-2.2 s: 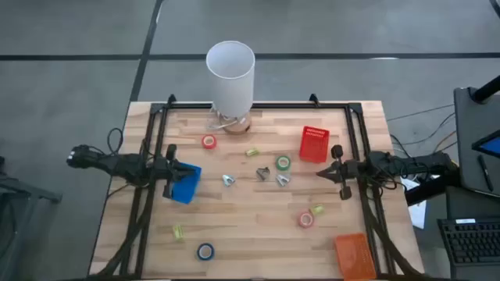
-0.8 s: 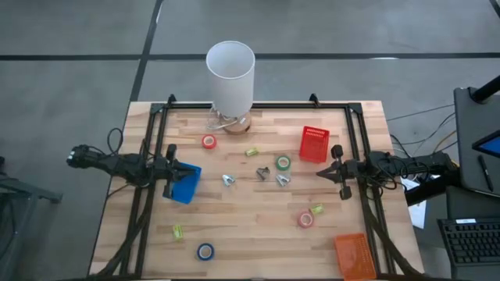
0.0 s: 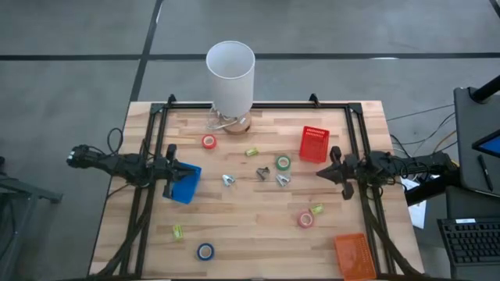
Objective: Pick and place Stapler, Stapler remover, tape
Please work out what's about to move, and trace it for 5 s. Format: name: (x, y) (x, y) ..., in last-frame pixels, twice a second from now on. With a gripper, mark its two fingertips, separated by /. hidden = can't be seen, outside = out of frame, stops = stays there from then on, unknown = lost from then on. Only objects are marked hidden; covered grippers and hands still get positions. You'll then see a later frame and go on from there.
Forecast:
pink tape roll: (305, 219) (305, 219) (305, 219) (305, 219) (305, 219) (305, 219) (305, 219) (305, 219) (305, 197) (307, 167) (310, 150)
robot's right gripper: (317, 174)/(317, 174) (316, 174)/(316, 174) (311, 187)/(311, 186) (309, 204)/(308, 198) (306, 215)/(305, 206) (305, 217)/(304, 210) (304, 215)/(304, 210) (303, 214)/(303, 211) (303, 195)/(303, 192) (308, 160)/(309, 158) (310, 145)/(312, 144)

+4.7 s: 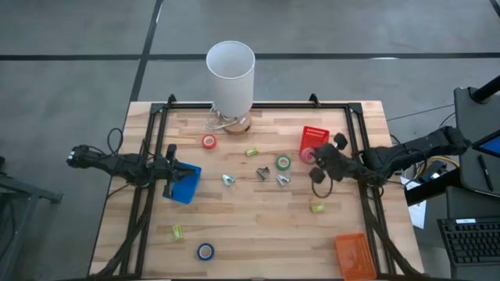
pink tape roll: (308, 155) (311, 146) (314, 141) hidden hidden hidden hidden (316, 140) stops
robot's right gripper: (310, 151)/(311, 149) (313, 140)/(315, 138) (316, 140)/(318, 138) (316, 139)/(318, 137) (316, 137)/(318, 136) (315, 136)/(322, 131) (299, 146)/(305, 138) (285, 177)/(286, 167) (279, 171)/(281, 163) (280, 169)/(282, 165) (282, 164)/(282, 162)

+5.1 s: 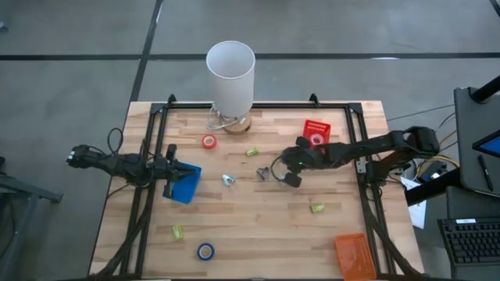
green tape roll: (287, 157) (309, 133) (314, 126) hidden hidden hidden (316, 133) stops
robot's right gripper: (284, 162)/(284, 160) (305, 136)/(306, 134) (313, 130)/(314, 129) (313, 134)/(315, 133) (313, 135)/(314, 133) (312, 139)/(317, 134) (307, 156)/(311, 149) (320, 197)/(319, 188) (320, 210)/(318, 202) stops

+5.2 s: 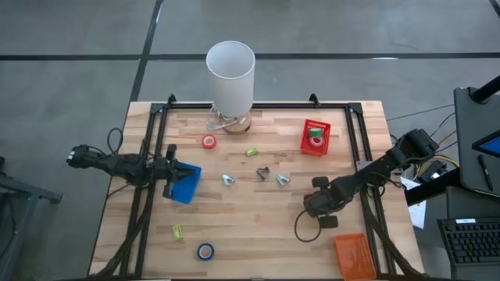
robot's right gripper: (317, 208)/(317, 205) (320, 218)/(319, 215) (339, 232)/(338, 229) (356, 245)/(355, 242) (354, 250)/(353, 246) (353, 247)/(352, 243) (355, 246)/(354, 238) (336, 239)/(335, 231) (319, 215)/(320, 208) (316, 207)/(318, 201) (313, 200)/(314, 195)

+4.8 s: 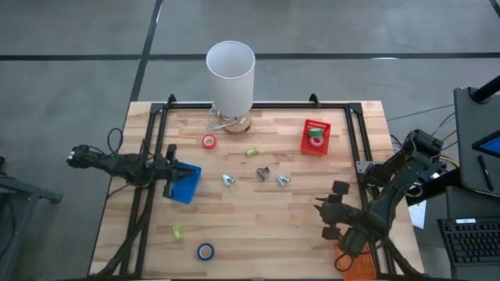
robot's right gripper: (315, 204)/(316, 199) (300, 192)/(300, 188) (275, 181)/(274, 174) (259, 166)/(257, 153) (255, 158)/(252, 147) (254, 154)/(252, 145) (254, 157)/(252, 148) (253, 157)/(251, 148) (252, 156)/(250, 147) (257, 158)/(255, 149) (262, 162)/(260, 154)

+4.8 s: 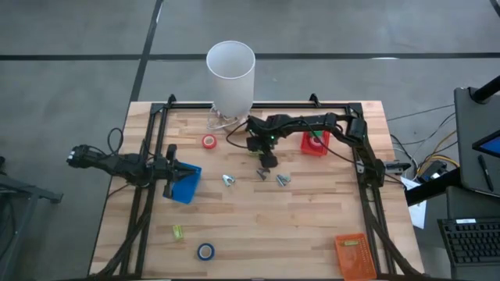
robot's right gripper: (260, 160)/(258, 151) (262, 161)/(261, 155) (252, 157)/(253, 147) (253, 158)/(254, 147) (253, 154)/(253, 149) (263, 167)/(263, 163) (283, 207)/(281, 202) (326, 225)/(325, 219) (349, 253)/(348, 247) (354, 260)/(353, 254) (357, 258)/(357, 245)

